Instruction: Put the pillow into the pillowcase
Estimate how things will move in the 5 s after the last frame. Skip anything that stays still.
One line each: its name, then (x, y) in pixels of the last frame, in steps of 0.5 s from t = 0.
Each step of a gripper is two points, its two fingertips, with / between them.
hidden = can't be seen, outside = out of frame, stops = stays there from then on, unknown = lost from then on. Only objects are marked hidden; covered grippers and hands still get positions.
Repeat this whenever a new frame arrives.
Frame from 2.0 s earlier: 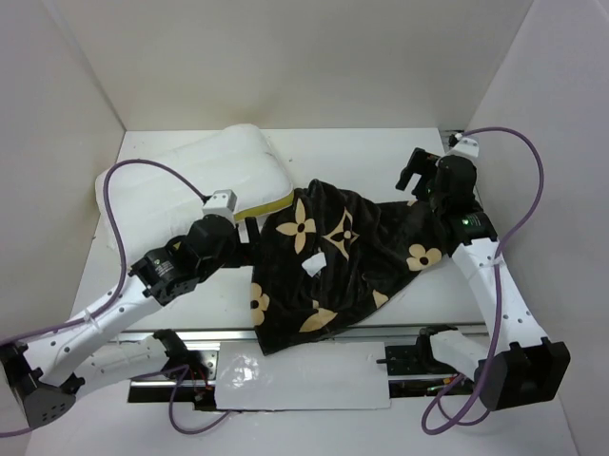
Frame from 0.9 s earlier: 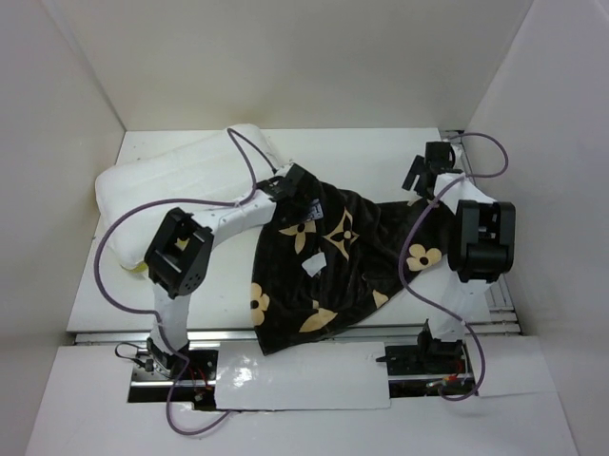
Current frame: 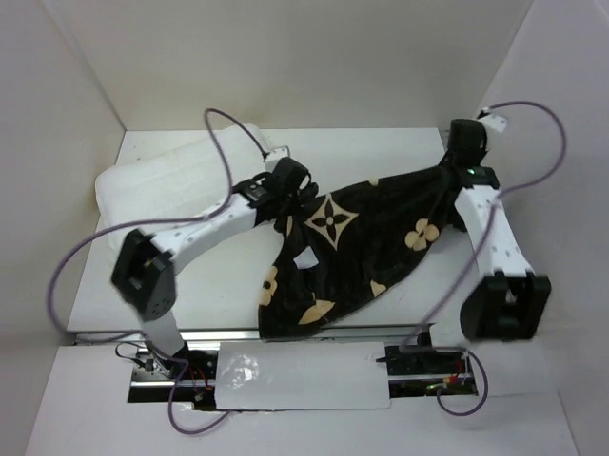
white pillow with yellow edge: (193, 193) (193, 193) (193, 193) (193, 193) (193, 193) (189, 191) (157, 219) (171, 219) (174, 220) stops
black pillowcase with tan flowers: (354, 243) (375, 159) (385, 234) (364, 239) (363, 239) (362, 239) (369, 243) stops
robot's left gripper: (292, 204)/(292, 204) (211, 157)/(211, 157) (274, 150)/(274, 150) (273, 181)/(304, 179) (204, 186)/(234, 174) (223, 199)/(223, 199) (165, 233)/(166, 233) (192, 212)/(225, 203) (228, 224)/(256, 222) (236, 222)/(236, 222) (224, 221)/(224, 221)
robot's right gripper: (461, 161)/(461, 161) (576, 106)/(576, 106) (509, 132)/(510, 133) (412, 173)/(443, 180) (366, 191)/(399, 192) (360, 194)/(393, 194) (357, 198)/(391, 198) (339, 210)/(372, 207) (324, 231)/(355, 226) (317, 243)/(344, 239) (322, 235)/(341, 234)

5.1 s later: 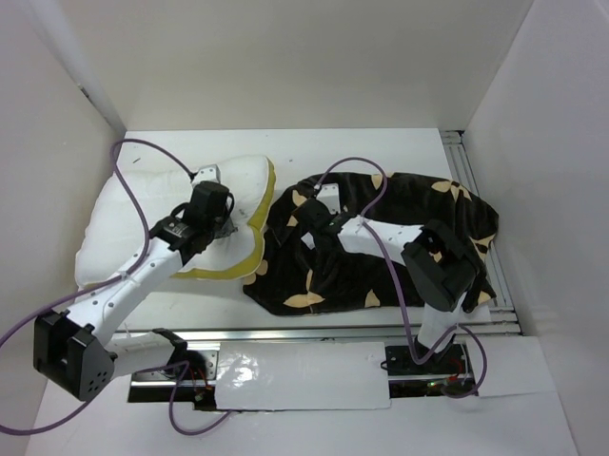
white pillow with yellow edge: (176, 221) (187, 223) (189, 223) (204, 228) (227, 242) (247, 227) (261, 211) (269, 203) (274, 200) (281, 200) (287, 204)
black pillowcase with tan flowers: (369, 243) (369, 243) (369, 243) (371, 243) (378, 241) (379, 241) (382, 241) (388, 240) (393, 239) stops
robot's left gripper: (226, 221)/(227, 221) (235, 224)/(235, 224) (236, 226)/(236, 226) (250, 229)/(250, 229) (273, 263)/(273, 263) (299, 233)/(299, 233) (308, 215)/(308, 215) (319, 219)/(319, 219) (317, 213)/(318, 213) (321, 201)/(321, 201) (333, 215)/(334, 215)
robot's right gripper: (326, 235)/(337, 235) (331, 234)/(334, 234) (330, 236)/(336, 236) (340, 225)/(340, 225) (347, 206)/(347, 206) (334, 221)/(334, 221) (330, 223)/(330, 223) (340, 228)/(340, 228) (343, 217)/(343, 217) (347, 221)/(347, 221) (331, 227)/(331, 227)

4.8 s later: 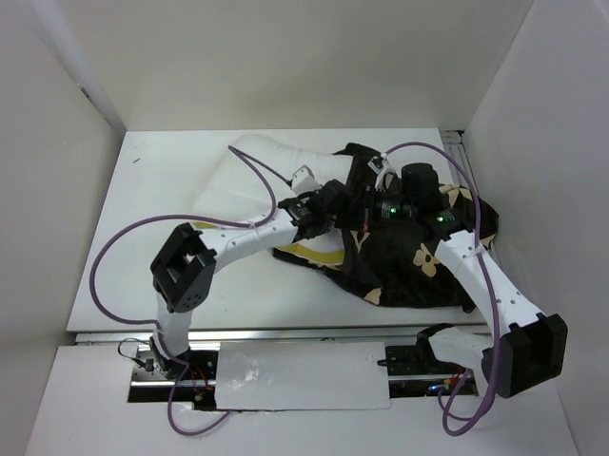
white pillow with yellow edge: (288, 201) (285, 207) (285, 209) (285, 210) (268, 225) (251, 238) stops
black pillowcase with tan flowers: (398, 237) (397, 239) (397, 239) (397, 240) (392, 241) (384, 244) stops
robot's left gripper: (336, 212)/(336, 212) (329, 217)/(341, 208) (284, 207)/(311, 191) (254, 192)/(279, 180) (235, 237)/(251, 228) (213, 229)/(244, 214) (202, 200)/(228, 184) (223, 205)/(223, 205) (219, 198)/(219, 198) (216, 190)/(216, 190) (215, 194)/(215, 194)
robot's right gripper: (335, 224)/(335, 224) (334, 226)/(338, 226) (353, 223)/(378, 225) (355, 212)/(382, 216) (314, 222)/(340, 218) (302, 222)/(330, 214) (307, 214)/(337, 206) (293, 200)/(322, 192) (308, 198)/(310, 197) (306, 185)/(308, 185) (319, 202)/(319, 202)

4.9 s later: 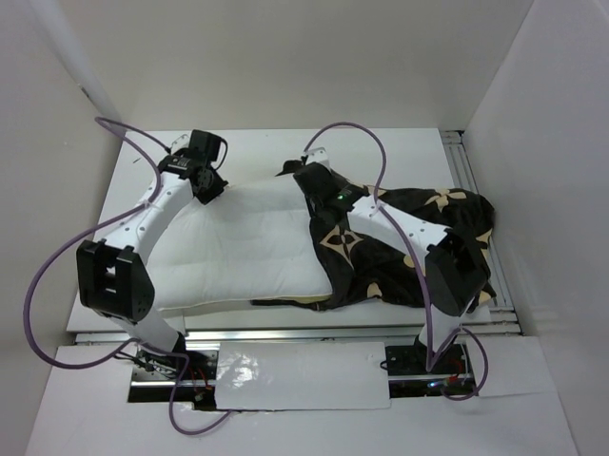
white pillow with yellow edge: (250, 241) (254, 237) (253, 235) (252, 233) (251, 231) (249, 233) (248, 234) (248, 234) (253, 230) (270, 221) (290, 214)
black pillowcase with tan flowers: (386, 243) (380, 240) (370, 240) (360, 241) (350, 241) (350, 242) (350, 242) (350, 242) (352, 239) (361, 230) (374, 221)
robot's left gripper: (214, 194)/(214, 194) (228, 187)/(228, 187) (206, 163)/(206, 163) (225, 172)/(225, 172) (227, 179)/(234, 173) (223, 185)/(250, 170) (233, 275)/(260, 274) (218, 282)/(252, 286) (216, 264)/(247, 274) (261, 249)/(261, 249) (280, 241)/(280, 241)
robot's right gripper: (320, 203)/(320, 203) (290, 177)/(290, 177) (268, 190)/(268, 190) (248, 175)/(248, 175) (252, 196)/(266, 188) (274, 181)/(303, 170) (316, 246)/(346, 236) (319, 254)/(348, 243) (319, 257)/(346, 245) (320, 262)/(347, 251) (341, 253)/(359, 250)

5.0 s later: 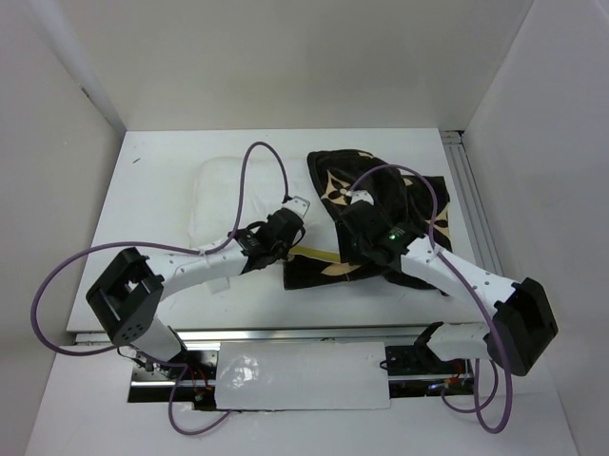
white pillow with yellow edge: (290, 214) (292, 213) (298, 206) (303, 204) (302, 216) (300, 224) (300, 226) (300, 226) (301, 233) (301, 236) (296, 236)
black pillowcase with tan flowers: (374, 221) (375, 221) (373, 216) (374, 219) (375, 228) (376, 234) (377, 237) (377, 237) (380, 240) (383, 241) (373, 238)
robot's left gripper: (280, 241)/(280, 241) (283, 240)/(283, 240) (287, 215)/(287, 215) (293, 214)/(293, 214) (292, 223)/(298, 223) (282, 245)/(315, 246) (247, 170)/(276, 158) (251, 190)/(274, 179) (265, 186)/(265, 186) (264, 175)/(264, 175) (263, 175)/(263, 175)
robot's right gripper: (341, 253)/(359, 250) (352, 241)/(352, 241) (315, 217)/(315, 217) (289, 217)/(289, 217) (290, 228)/(303, 221) (317, 220)/(347, 210) (320, 192)/(351, 188) (327, 184)/(357, 183) (327, 172)/(356, 170) (330, 174)/(333, 173) (307, 172)/(307, 172)

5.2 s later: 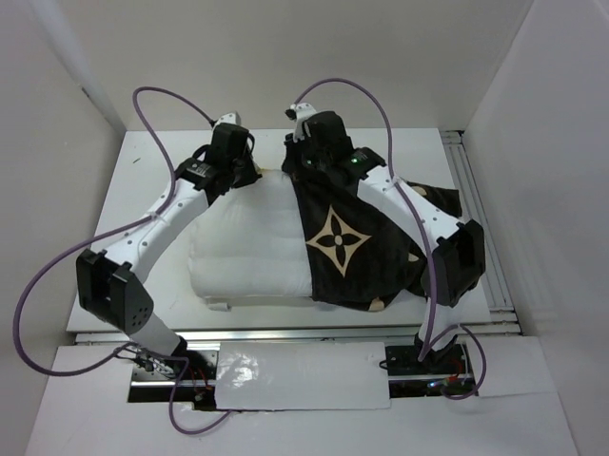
white pillow with yellow edge: (294, 237) (287, 228) (281, 235) (279, 237) (282, 229) (289, 209) (288, 197) stops
black pillowcase with tan flowers: (367, 237) (338, 233) (338, 246) (338, 252) (341, 240) (348, 208) (349, 190) (349, 187) (350, 187) (356, 184) (356, 185)
robot's left gripper: (255, 173)/(255, 173) (238, 159)/(238, 159) (239, 171)/(244, 167) (237, 196)/(266, 179) (216, 261)/(245, 247) (228, 243)/(258, 233) (228, 241)/(261, 247) (228, 237)/(256, 246) (252, 236)/(252, 236) (261, 230)/(262, 230) (260, 227)/(260, 227)
robot's right gripper: (281, 167)/(281, 167) (229, 152)/(229, 152) (234, 153)/(254, 149) (280, 176)/(309, 170) (311, 259)/(339, 249) (325, 181)/(354, 179) (330, 179)/(360, 176) (320, 194)/(351, 190) (312, 223)/(341, 216) (318, 222)/(336, 219) (330, 212)/(344, 211)

